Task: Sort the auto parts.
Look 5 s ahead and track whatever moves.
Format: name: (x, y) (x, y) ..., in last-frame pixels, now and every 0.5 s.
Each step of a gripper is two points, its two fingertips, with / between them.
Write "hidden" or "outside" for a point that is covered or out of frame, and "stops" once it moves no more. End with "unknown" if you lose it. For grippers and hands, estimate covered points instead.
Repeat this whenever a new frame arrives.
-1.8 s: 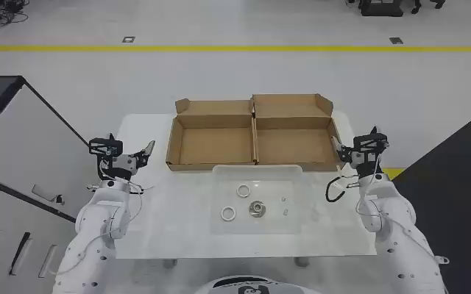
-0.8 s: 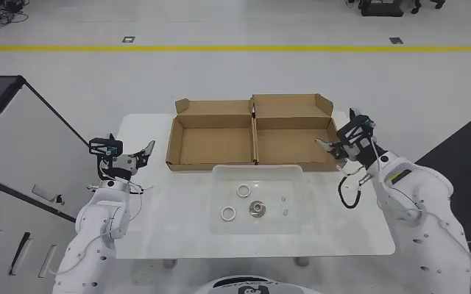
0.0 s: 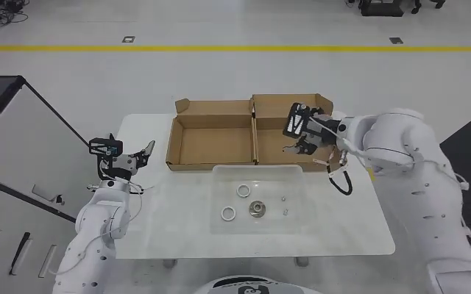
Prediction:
robot's right gripper: (282, 152)/(299, 105) (279, 184)/(285, 136) (290, 201)/(291, 155) (289, 215)/(289, 171) (285, 216)/(284, 181) (284, 214)/(284, 192) (286, 216)/(286, 197) (287, 218)/(287, 202) (286, 218)/(287, 202) (286, 217)/(287, 203) (285, 214)/(285, 204)

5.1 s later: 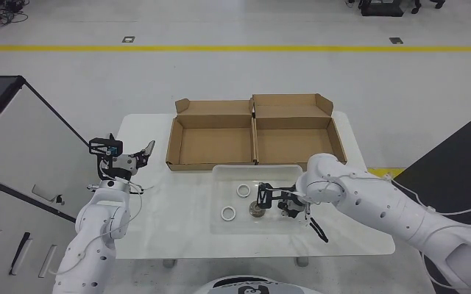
small silver bolt: (284, 213) (279, 204) (273, 194) (268, 182) (262, 172) (254, 166) (246, 161) (252, 154) (270, 150) (296, 156) (332, 158)
robot's right gripper: (284, 212)/(285, 206) (282, 204)/(282, 204) (272, 192)/(272, 192) (272, 175)/(272, 174) (264, 163)/(264, 162) (257, 157)/(257, 157) (244, 153)/(243, 153) (253, 142)/(253, 141) (270, 139)/(269, 138) (293, 144)/(293, 144) (344, 142)/(343, 141)

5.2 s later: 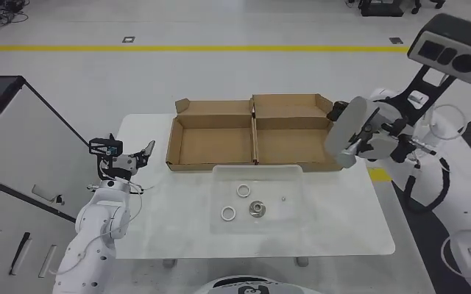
small silver bolt: (348, 156) (347, 156) (364, 164) (380, 173) (361, 170) (342, 168) (332, 168) (358, 180) (383, 192) (384, 186) (367, 169)
robot's right gripper: (342, 140)/(340, 139) (340, 139)/(339, 139) (340, 139)/(339, 139) (369, 153)/(368, 152) (314, 143)/(313, 143) (378, 161)/(377, 160) (304, 154)/(302, 153) (361, 168)/(359, 167) (378, 173)/(376, 173) (378, 173)/(376, 173) (356, 151)/(355, 151)

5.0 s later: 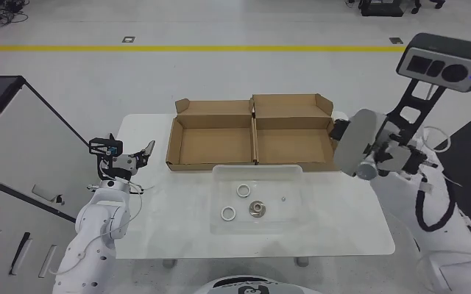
small silver bolt: (367, 169) (351, 138) (341, 112) (330, 119) (318, 127) (312, 131) (312, 132) (315, 139) (317, 143) (318, 144) (316, 146)
robot's right gripper: (356, 151)/(355, 151) (343, 123)/(342, 122) (342, 105)/(342, 105) (301, 105)/(301, 105) (305, 129)/(305, 129) (315, 125)/(315, 124) (312, 127)/(312, 127) (316, 134)/(316, 134) (319, 140)/(319, 140) (319, 138)/(319, 137) (316, 144)/(316, 144)

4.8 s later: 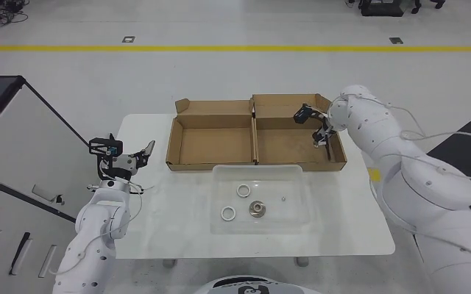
robot's right gripper: (317, 142)/(318, 142) (314, 149)/(315, 149) (306, 152)/(321, 137) (306, 141)/(322, 116) (298, 133)/(307, 103) (294, 151)/(299, 115) (300, 175)/(300, 131) (290, 184)/(288, 138) (282, 194)/(280, 150) (284, 207)/(283, 169) (285, 205)/(284, 184)

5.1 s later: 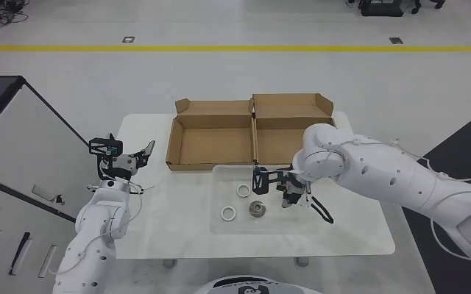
robot's right gripper: (285, 206)/(285, 186) (287, 205)/(288, 187) (285, 203)/(286, 187) (284, 204)/(284, 189) (284, 203)/(285, 190) (283, 202)/(284, 191) (283, 201)/(283, 193) (283, 195)/(283, 195) (282, 193)/(282, 193) (282, 201)/(283, 189) (282, 202)/(283, 192)

